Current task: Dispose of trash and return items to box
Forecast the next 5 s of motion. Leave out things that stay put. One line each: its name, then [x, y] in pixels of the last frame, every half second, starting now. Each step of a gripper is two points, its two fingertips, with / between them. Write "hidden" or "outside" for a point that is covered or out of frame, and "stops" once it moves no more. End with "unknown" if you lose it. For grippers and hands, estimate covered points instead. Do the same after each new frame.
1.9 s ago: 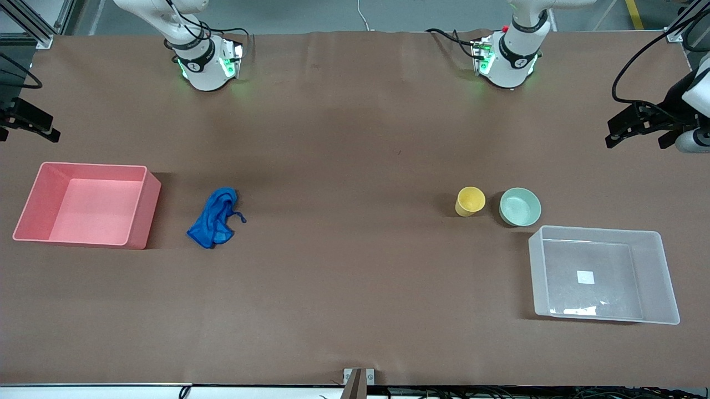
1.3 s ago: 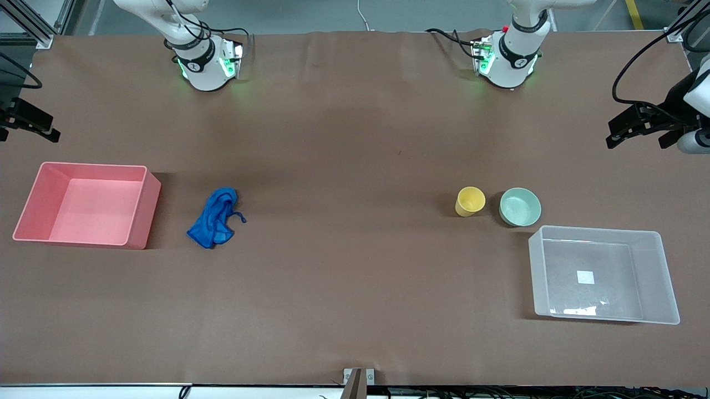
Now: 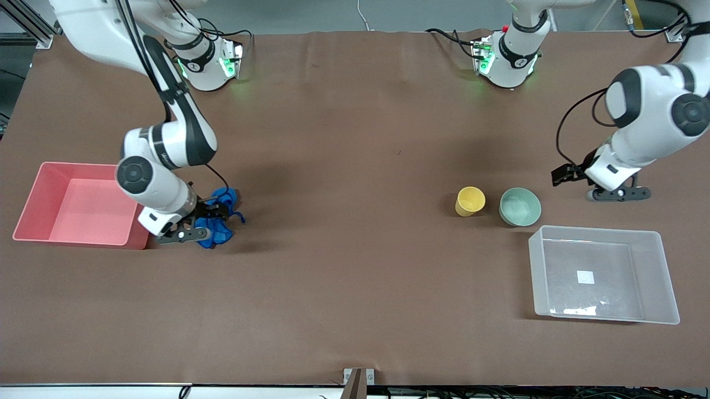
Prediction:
blue cloth: [215, 218] [215, 218] [216, 218] [219, 213] [182, 207] [91, 208] [90, 207] [104, 210] stops
mint green bowl: [519, 207] [519, 207] [519, 207] [523, 205] [551, 193] [595, 228] [588, 260] [580, 272] stops
robot's left gripper: [555, 184]/[587, 183] [536, 201]/[563, 200] [530, 207]/[551, 206] [538, 208]/[539, 208] [569, 191]/[570, 191] [620, 227]/[622, 226] [608, 263]/[609, 263] [599, 272]/[600, 272] [594, 275]/[612, 273] [600, 244]/[638, 242] [528, 210]/[563, 210]
robot's right gripper: [191, 222]/[222, 217] [192, 224]/[221, 221] [198, 224]/[221, 221] [210, 220]/[215, 220] [174, 210]/[179, 211] [72, 214]/[78, 214] [69, 212]/[74, 212] [94, 212]/[106, 210] [65, 210]/[98, 207] [54, 181]/[94, 186] [12, 131]/[55, 137]

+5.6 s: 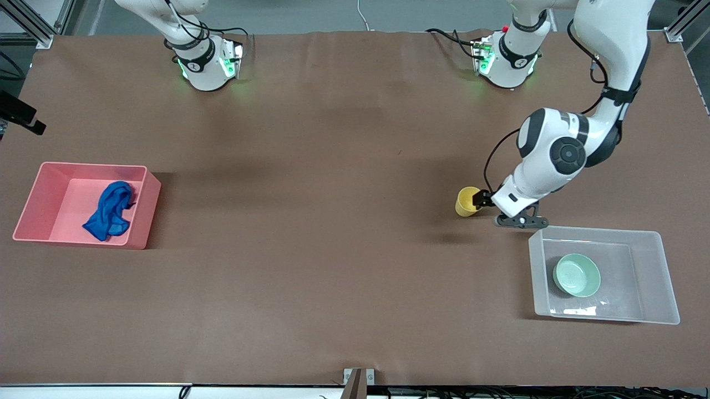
yellow cup: [469, 201] [469, 201] [468, 200] [519, 225] [573, 251] [594, 265] [584, 264] stops
robot's left gripper: [478, 207]/[507, 209] [472, 204]/[490, 206] [478, 203]/[479, 203] [529, 228]/[530, 228] [599, 261]/[600, 261] [604, 268]/[605, 268] [589, 263]/[599, 264] [626, 253]/[665, 258] [620, 186]/[666, 188] [629, 137]/[679, 137] [626, 144]/[677, 146]

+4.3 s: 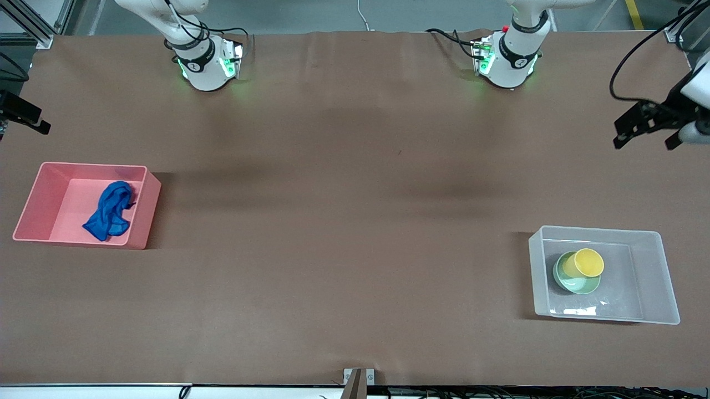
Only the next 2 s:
robot's left gripper: [618, 146]/[665, 147] [629, 139]/[681, 142] [626, 145]/[676, 147] [618, 139]/[667, 141] [617, 138]/[665, 141]

